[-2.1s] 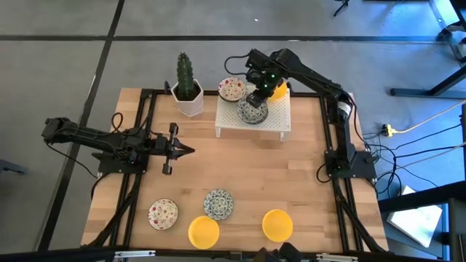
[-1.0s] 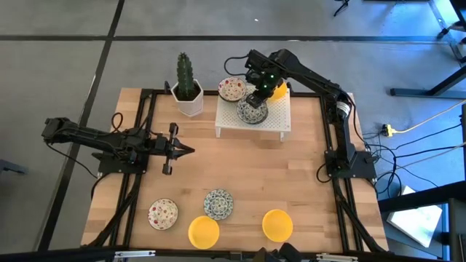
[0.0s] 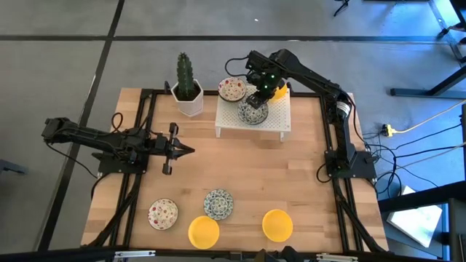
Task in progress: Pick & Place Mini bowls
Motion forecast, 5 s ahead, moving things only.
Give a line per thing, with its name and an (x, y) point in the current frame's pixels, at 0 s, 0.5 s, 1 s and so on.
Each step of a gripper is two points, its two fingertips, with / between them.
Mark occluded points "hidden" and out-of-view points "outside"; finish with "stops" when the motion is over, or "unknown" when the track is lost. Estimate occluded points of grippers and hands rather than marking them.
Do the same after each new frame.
robot's right gripper: (258, 104)/(259, 103) (260, 105)/(260, 104) (260, 104)/(262, 102) (256, 101)/(259, 98) (251, 93)/(251, 93) (238, 113)/(238, 113) (240, 110)/(240, 110) (238, 103)/(238, 103) (230, 103)/(230, 103) (254, 84)/(254, 84) (252, 90)/(252, 90)

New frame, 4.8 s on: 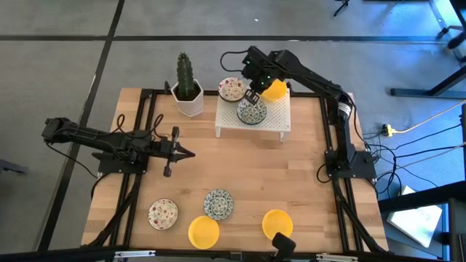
robot's left gripper: (195, 155)/(195, 156) (195, 155)/(195, 156) (195, 155)/(195, 156) (195, 155)/(195, 156) (196, 149)/(196, 149) stops
robot's right gripper: (253, 88)/(253, 88) (252, 89)/(252, 89) (282, 93)/(282, 92) (301, 154)/(301, 154) (281, 190)/(281, 190) (274, 208)/(274, 200) (275, 221)/(274, 210) (274, 223)/(274, 212) (278, 223)/(278, 212) (280, 223)/(280, 213) (281, 222)/(281, 221)

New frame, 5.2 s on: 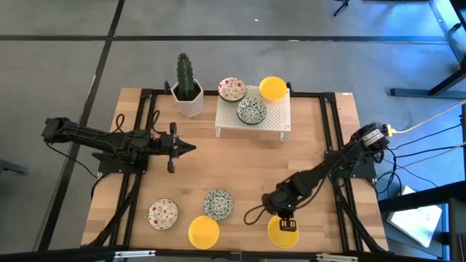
yellow bowl: (283, 231) (268, 172) (269, 134) (270, 96) (270, 80) (270, 79) (272, 77) (273, 77) (274, 80) (275, 83) (277, 86)
robot's right gripper: (280, 220)/(280, 220) (270, 159)/(270, 159) (281, 78)/(281, 78) (278, 69)/(278, 69) (279, 71)/(279, 71) (278, 74)/(279, 74) (282, 72)/(282, 71) (283, 71)/(283, 71) (282, 70)/(283, 70) (286, 73)/(286, 73) (285, 78)/(285, 78)

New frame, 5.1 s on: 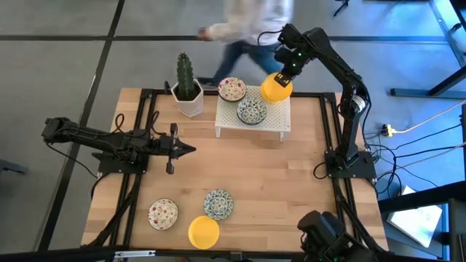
robot's left gripper: (196, 149)/(196, 149) (196, 148)/(196, 149) (196, 148)/(196, 149) (196, 148)/(196, 149) (196, 149)/(196, 149) (196, 149)/(196, 149) (196, 148)/(196, 149) (194, 140)/(194, 140) (172, 143)/(172, 143) (152, 171)/(152, 172) (159, 188)/(160, 197)
robot's right gripper: (285, 78)/(285, 78) (283, 79)/(283, 79) (281, 80)/(283, 79) (276, 72)/(278, 70) (268, 78)/(268, 77) (297, 136)/(297, 136) (295, 148)/(295, 148) (288, 155)/(288, 155) (286, 154)/(286, 153) (285, 159)/(285, 159) (288, 158)/(288, 157)

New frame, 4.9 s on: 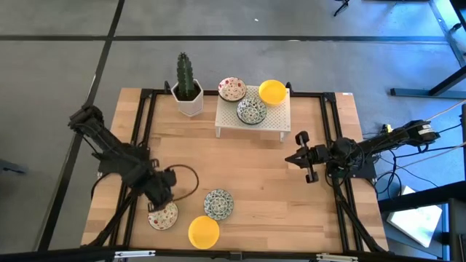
red floral bowl: (163, 214) (163, 214) (163, 214) (163, 214) (163, 214) (162, 214) (160, 215) (162, 211) (170, 198) (202, 138) (228, 85)
robot's left gripper: (160, 186)/(161, 192) (158, 190)/(159, 200) (165, 196)/(164, 207) (156, 196)/(157, 206) (157, 197)/(158, 208) (156, 196)/(158, 206) (159, 199)/(160, 204) (160, 202)/(160, 202) (171, 186)/(171, 186) (194, 119)/(195, 119) (228, 75)/(228, 75)
robot's right gripper: (287, 159)/(287, 159) (290, 158)/(290, 158) (278, 173)/(278, 173) (276, 173)/(276, 173) (277, 173)/(277, 172) (277, 172)/(277, 171) (278, 171)/(278, 171) (278, 172)/(277, 171) (277, 172)/(277, 172) (275, 169)/(275, 168) (275, 168)/(275, 168)

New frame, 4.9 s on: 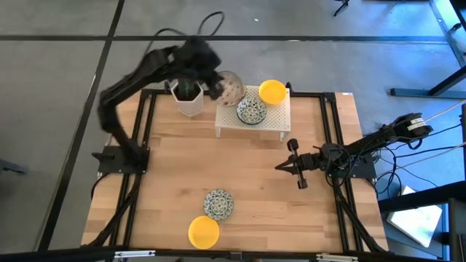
robot's left gripper: (222, 77)/(222, 78) (230, 72)/(230, 73) (224, 72)/(224, 72) (224, 74)/(224, 75) (224, 76)/(224, 76) (225, 78)/(225, 79) (227, 78)/(228, 79) (228, 76)/(229, 78) (230, 71)/(231, 73) (237, 110)/(237, 110) (170, 111)/(170, 112)

